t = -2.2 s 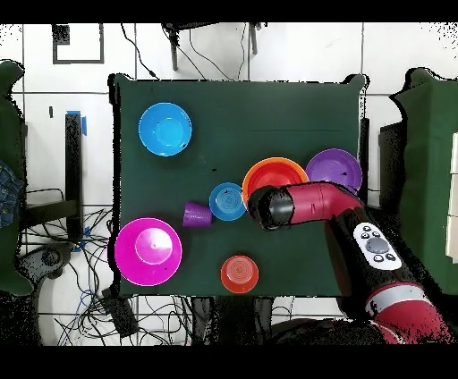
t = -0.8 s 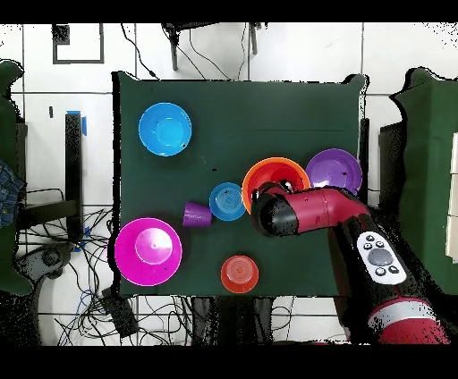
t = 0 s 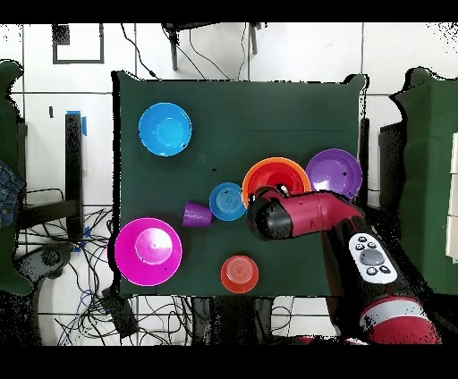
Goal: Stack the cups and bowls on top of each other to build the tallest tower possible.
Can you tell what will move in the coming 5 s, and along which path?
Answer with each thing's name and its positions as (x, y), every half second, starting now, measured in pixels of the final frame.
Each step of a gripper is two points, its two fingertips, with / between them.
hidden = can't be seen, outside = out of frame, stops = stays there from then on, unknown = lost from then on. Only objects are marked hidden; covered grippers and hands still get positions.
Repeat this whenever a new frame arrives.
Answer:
gripper: (269, 188)/(269, 188) (262, 193)/(275, 189) (264, 196)/(277, 193) (263, 191)/(276, 189) (265, 190)/(279, 189) (268, 168)/(283, 168) (245, 135)/(259, 135) (217, 123)/(231, 124) (204, 114)/(218, 115) (201, 101)/(215, 101) (194, 95)/(208, 96)

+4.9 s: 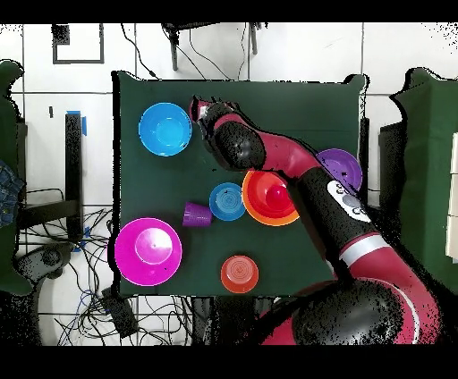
large blue bowl: (165, 129) (165, 129) (164, 130) (162, 131) (162, 131) (162, 129) (162, 125) (172, 137) (210, 164) (245, 178) (239, 185)
gripper: (197, 95)/(211, 96) (181, 103)/(195, 104) (174, 114)/(187, 115) (172, 117)/(185, 117) (174, 117)/(187, 118) (184, 125)/(186, 125) (183, 125)/(183, 125) (194, 138)/(194, 138) (234, 162)/(234, 162) (267, 177)/(267, 177) (256, 177)/(256, 177)

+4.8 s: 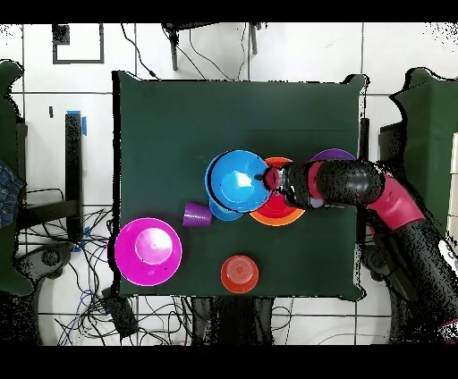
large blue bowl: (240, 181) (242, 194) (269, 205) (277, 207) (275, 209) (271, 209) (267, 210) (267, 205) (268, 204) (270, 206) (273, 209)
gripper: (259, 176)/(259, 176) (258, 181)/(258, 181) (281, 184)/(281, 184) (290, 186)/(290, 186) (286, 186)/(286, 186) (281, 187)/(281, 187) (276, 188)/(276, 188) (280, 189)/(280, 189) (281, 188)/(281, 188) (284, 189)/(284, 189) (286, 192)/(286, 192)

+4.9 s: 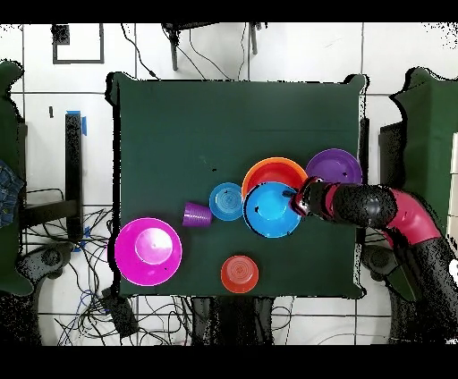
large blue bowl: (273, 210) (275, 208) (278, 205) (281, 203) (287, 203) (295, 208) (296, 217) (295, 218) (291, 219) (287, 221) (284, 222)
gripper: (286, 192)/(286, 192) (288, 192)/(288, 192) (292, 189)/(292, 189) (296, 187)/(296, 187) (304, 194)/(313, 185) (310, 198)/(319, 189) (314, 201)/(323, 192) (321, 201)/(330, 191) (315, 190)/(325, 179) (280, 177)/(290, 166) (241, 164)/(253, 155)

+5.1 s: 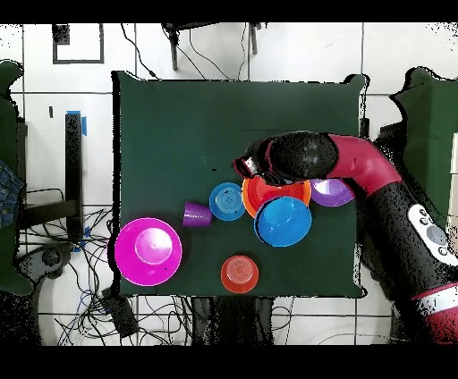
gripper: (237, 163)/(249, 154) (222, 160)/(234, 153) (216, 156)/(227, 147) (222, 159)/(233, 150) (226, 162)/(237, 154) (221, 169)/(231, 161) (215, 179)/(225, 171) (215, 191)/(224, 183) (218, 194)/(228, 186) (225, 196)/(234, 187) (227, 197)/(236, 188)

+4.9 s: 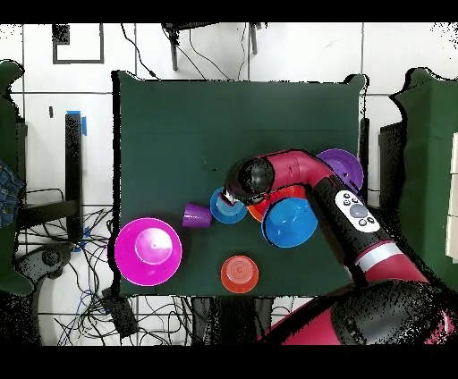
large blue bowl: (290, 222) (290, 222) (290, 222) (290, 222) (288, 222) (286, 222) (286, 222) (287, 222) (290, 221) (295, 219) (298, 217)
small translucent blue bowl: (229, 205) (229, 205) (229, 205) (229, 205) (229, 205) (229, 205) (218, 204) (220, 203) (216, 188) (213, 169) (222, 161)
purple cup: (197, 216) (197, 216) (197, 216) (197, 216) (197, 216) (197, 216) (184, 230) (188, 228) (199, 227) (218, 226) (229, 227)
gripper: (227, 197)/(235, 188) (227, 197)/(235, 188) (227, 197)/(235, 188) (226, 198)/(235, 189) (226, 198)/(234, 189) (227, 198)/(234, 190) (231, 193)/(231, 193) (231, 193)/(231, 193) (225, 175)/(225, 175) (222, 151)/(222, 151) (231, 145)/(231, 145)

